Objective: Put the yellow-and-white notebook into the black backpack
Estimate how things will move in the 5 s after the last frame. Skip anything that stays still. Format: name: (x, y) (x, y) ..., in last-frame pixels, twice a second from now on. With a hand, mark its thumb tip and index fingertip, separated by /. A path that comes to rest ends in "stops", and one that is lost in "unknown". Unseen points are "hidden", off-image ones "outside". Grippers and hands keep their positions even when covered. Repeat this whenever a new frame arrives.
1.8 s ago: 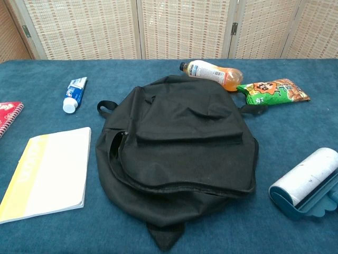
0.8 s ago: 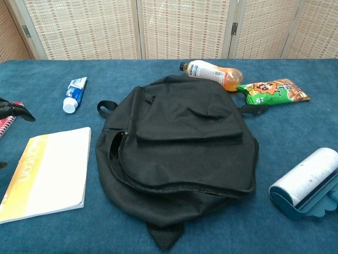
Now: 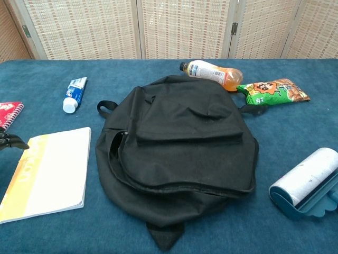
yellow-and-white notebook: (49, 174) (53, 173) (63, 169) (70, 164) (76, 158) (80, 152) (83, 147) (83, 145) (79, 142) (71, 140) (51, 125)
black backpack: (176, 151) (176, 151) (177, 151) (178, 151) (181, 151) (182, 151) (183, 150) (183, 150) (183, 150) (181, 150) (179, 151)
left robot hand: (0, 193)/(29, 148) (12, 194)/(42, 151) (25, 189)/(52, 149) (34, 184)/(59, 146) (42, 175)/(61, 142) (49, 164)/(71, 134) (54, 153)/(80, 129) (57, 156)/(76, 129) (54, 157)/(67, 135) (46, 153)/(57, 134) (25, 125)/(32, 114)

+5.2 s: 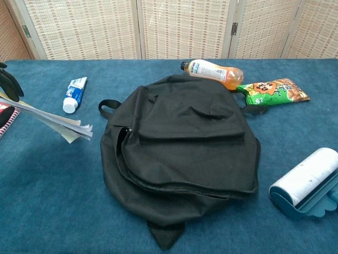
yellow-and-white notebook: (40, 116) (35, 101) (30, 98) (29, 101) (29, 101) (35, 87) (60, 81) (106, 68) (161, 85) (164, 118) (168, 128)
black backpack: (178, 151) (178, 151) (178, 151) (178, 151) (177, 150) (175, 150) (172, 139) (166, 130) (157, 117) (152, 115) (151, 114)
left robot hand: (13, 108)/(17, 101) (0, 87)/(4, 74) outside outside outside outside (6, 68)/(8, 40) (66, 63)/(61, 29) (131, 83)/(127, 54) (145, 116)/(149, 99) (151, 130)/(158, 114)
right robot hand: outside (286, 158)/(249, 117) (236, 190)/(199, 149) (216, 201)/(179, 155) (198, 178)/(181, 154) (181, 119)/(174, 102) (154, 67)/(150, 52) (144, 41)/(132, 25) (125, 27)/(123, 12) stops

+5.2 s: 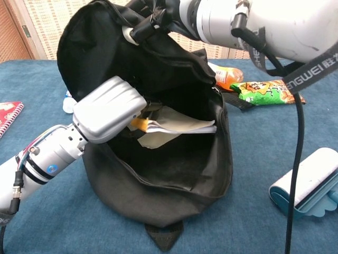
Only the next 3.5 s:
yellow-and-white notebook: (169, 126) (157, 118) (147, 114) (141, 111) (136, 110) (134, 113) hidden hidden
black backpack: (152, 114) (150, 116) (150, 118) (148, 117) (145, 118) (147, 129) (153, 145) (155, 148)
left robot hand: (151, 130)/(158, 113) (139, 126)/(141, 118) (130, 122)/(140, 112) (116, 130)/(134, 91) (98, 139)/(119, 76) (61, 139)/(80, 75) (25, 135)/(39, 74) (4, 136)/(9, 74)
right robot hand: (123, 28)/(123, 11) (122, 34)/(122, 16) (124, 37)/(125, 19) (133, 34)/(134, 17) (138, 36)/(139, 19) (135, 57)/(129, 32) (141, 54)/(134, 12) (235, 51)/(219, 28)

